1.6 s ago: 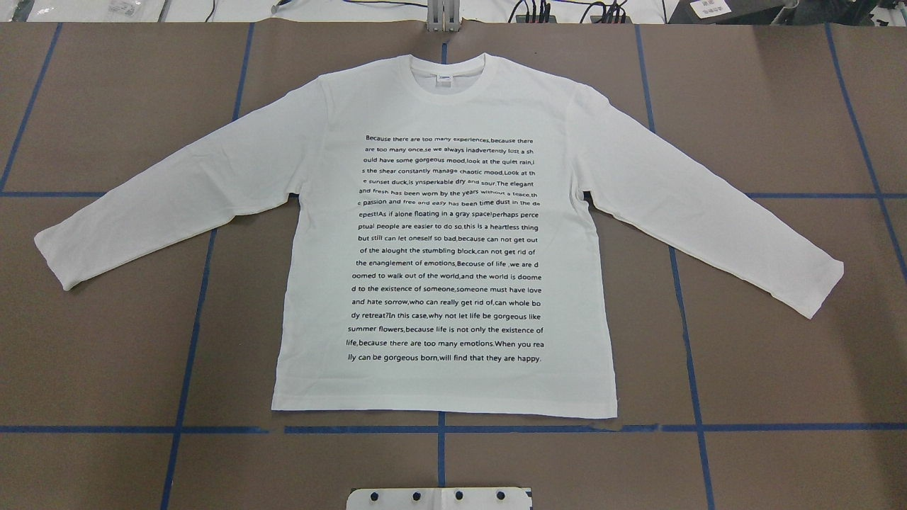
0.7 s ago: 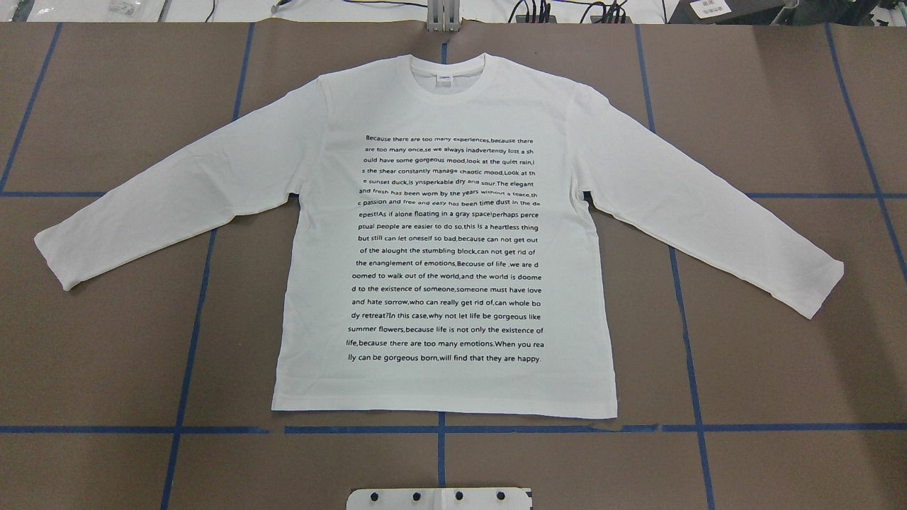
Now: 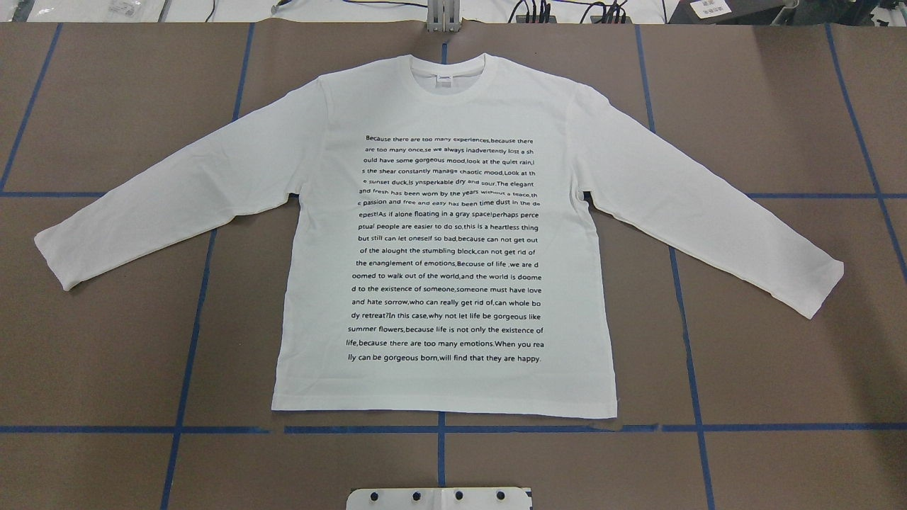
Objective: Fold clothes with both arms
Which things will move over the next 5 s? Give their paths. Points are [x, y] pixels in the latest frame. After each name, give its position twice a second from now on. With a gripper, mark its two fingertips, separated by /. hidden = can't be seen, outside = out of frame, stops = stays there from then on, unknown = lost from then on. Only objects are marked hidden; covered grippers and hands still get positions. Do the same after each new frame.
white long-sleeve shirt: [442, 234] [442, 234] [442, 234] [442, 234] [442, 234] [442, 234] [442, 234] [440, 233] [431, 231] [412, 231] [402, 234]
robot's right gripper: outside [880, 218]/outside [818, 247]/[854, 249] [819, 259]/[852, 261] [819, 263]/[850, 264] [819, 268]/[840, 268] [831, 269]/[833, 270] [831, 247]/[832, 247] [760, 149]/[762, 149] [596, 56]/[598, 56] [419, 33]/[421, 33]

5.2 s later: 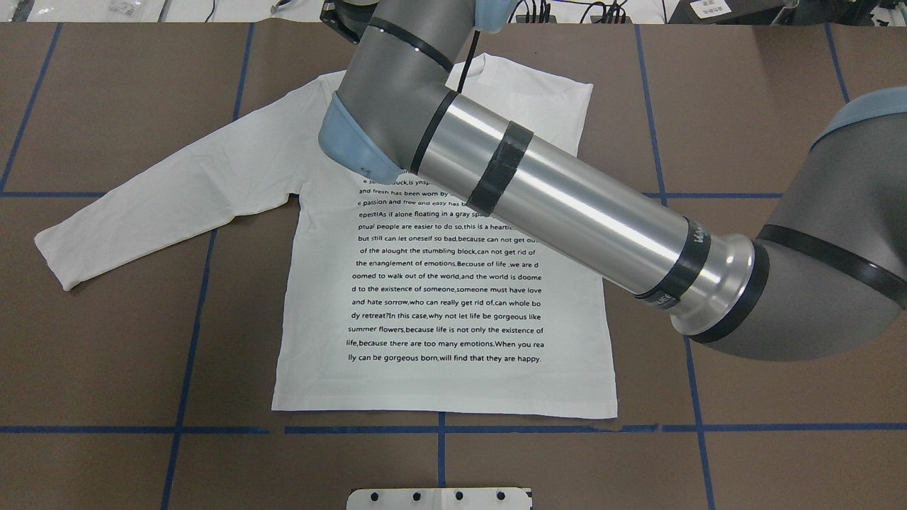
robot's left gripper: outside outside outside outside outside outside/[28, 235] [31, 241]/[66, 273] [51, 261]/[84, 293] [58, 269]/[83, 294] [69, 277]/[78, 286] [83, 262]/[83, 262]
robot's right gripper: [380, 57]/[382, 57] [332, 65]/[347, 70] [308, 35]/[365, 55] [404, 5]/[467, 20] [590, 27]/[653, 27] [776, 68]/[834, 56] [843, 105]/[902, 94] [851, 114]/outside stops

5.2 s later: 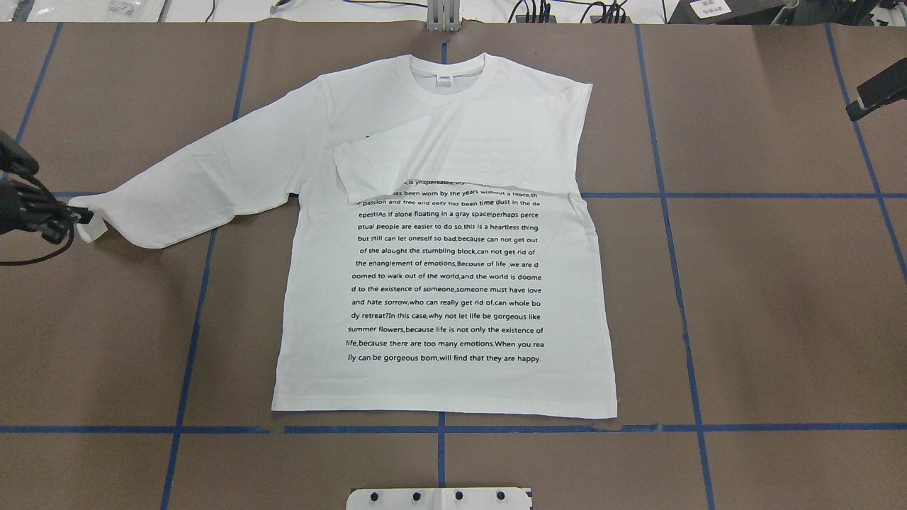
white long-sleeve shirt: [405, 234] [423, 233] [439, 234] [445, 240] stops
robot's left gripper: [91, 218]/[92, 218] [179, 97]/[180, 98] [339, 40]/[340, 41] [484, 102]/[484, 102] [520, 182]/[546, 189] [504, 187]/[556, 207] [416, 140]/[462, 166] [332, 88]/[372, 126] [326, 77]/[366, 120] [319, 81]/[359, 125] [319, 82]/[360, 126]
robot's right gripper: [852, 115]/outside [853, 118]/outside [863, 121]/outside [867, 122]/outside [868, 124]/outside [847, 123]/[904, 113] [741, 127]/[798, 120] [626, 143]/[682, 137] [536, 165]/[587, 162] [490, 167]/[531, 163] [481, 160]/[500, 160]

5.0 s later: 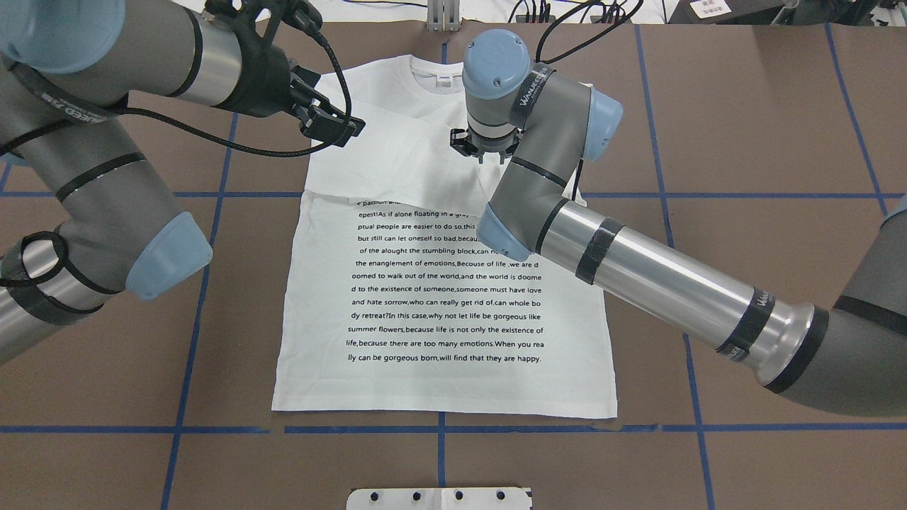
robot's left gripper: [319, 82]/[359, 126] [319, 82]/[359, 127] [319, 83]/[359, 127] [319, 83]/[359, 127] [319, 85]/[359, 129] [319, 87]/[358, 130] [301, 102]/[342, 142] [255, 161]/[302, 185] [256, 288]/[308, 299] [257, 389]/[306, 386] [260, 419]/[305, 417]
robot's right gripper: [482, 160]/[501, 160] [474, 167]/[495, 168] [473, 173]/[491, 174] [487, 173]/[487, 173] [530, 165]/[530, 165] [578, 165]/[591, 163] [562, 149]/[609, 146] [583, 199]/[640, 206] [592, 312]/[652, 324] [598, 360]/[660, 371] [598, 363]/[660, 373]

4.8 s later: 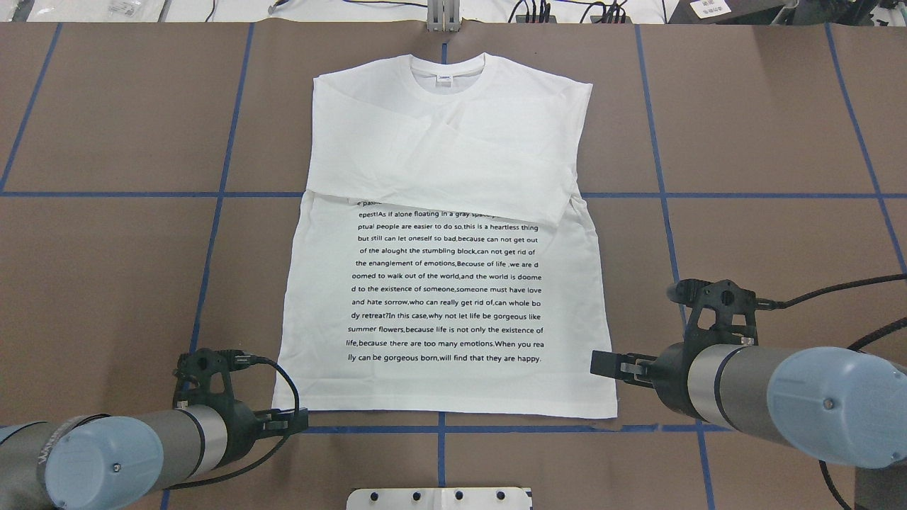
robot's left gripper: [258, 415]/[306, 413] [264, 416]/[303, 417] [267, 408]/[303, 411] [270, 401]/[303, 405] [274, 400]/[305, 404] [287, 399]/[297, 400] [302, 387]/[304, 387] [314, 373]/[315, 373] [316, 366]/[317, 366] stops
robot's right gripper: [598, 363]/[659, 373] [598, 363]/[659, 373] [598, 363]/[660, 373] [598, 363]/[659, 373] [598, 363]/[659, 373] [598, 363]/[660, 373] [605, 364]/[664, 374] [607, 376]/[660, 383] [603, 390]/[639, 394] [604, 400]/[636, 403] [599, 408]/[628, 410]

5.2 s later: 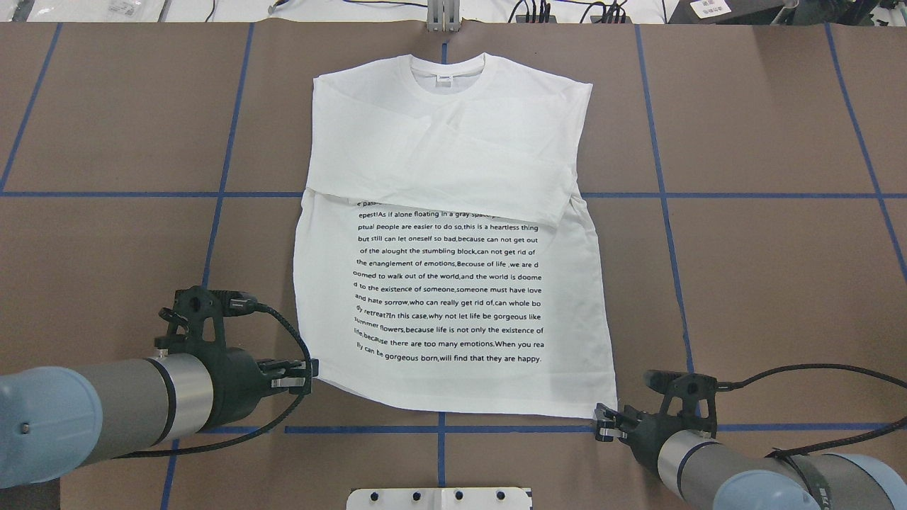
white long-sleeve shirt: [453, 241] [454, 241] [455, 241] [467, 268] [467, 250] [463, 198] [469, 187] [464, 183] stops
robot's left gripper: [315, 365]/[317, 365] [315, 365]/[317, 365] [314, 365]/[315, 365] [289, 369]/[290, 370] [301, 303]/[303, 303] [309, 176]/[311, 176] [325, 115]/[327, 115] [332, 99]/[334, 99] [321, 101]/[322, 101] [309, 101]/[331, 105] [265, 142]/[311, 158]
robot's right gripper: [598, 409]/[624, 411] [597, 409]/[616, 410] [613, 406]/[614, 406] [663, 410]/[665, 410] [665, 331]/[667, 331] [675, 212]/[677, 212] [631, 122]/[633, 122] [595, 98]/[596, 98] [600, 89]/[601, 89] [589, 86]/[612, 88] [576, 85]/[628, 90]

